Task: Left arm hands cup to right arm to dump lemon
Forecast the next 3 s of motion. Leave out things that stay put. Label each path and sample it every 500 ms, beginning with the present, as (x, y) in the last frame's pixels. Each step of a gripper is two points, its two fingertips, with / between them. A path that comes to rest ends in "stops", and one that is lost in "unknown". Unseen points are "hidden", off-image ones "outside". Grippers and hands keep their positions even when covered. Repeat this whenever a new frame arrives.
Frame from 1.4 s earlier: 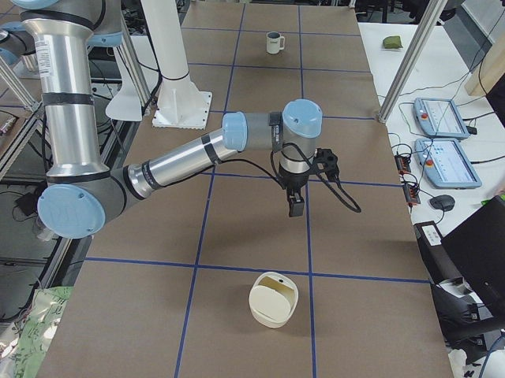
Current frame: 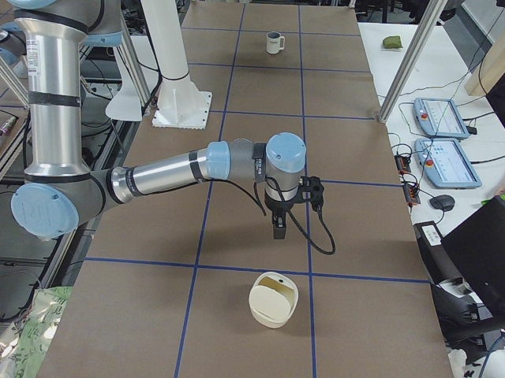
robot's right gripper: (275, 209)/(277, 236) (270, 221)/(271, 248) (267, 228)/(268, 255) (267, 231)/(268, 259) (269, 230)/(272, 258) stops

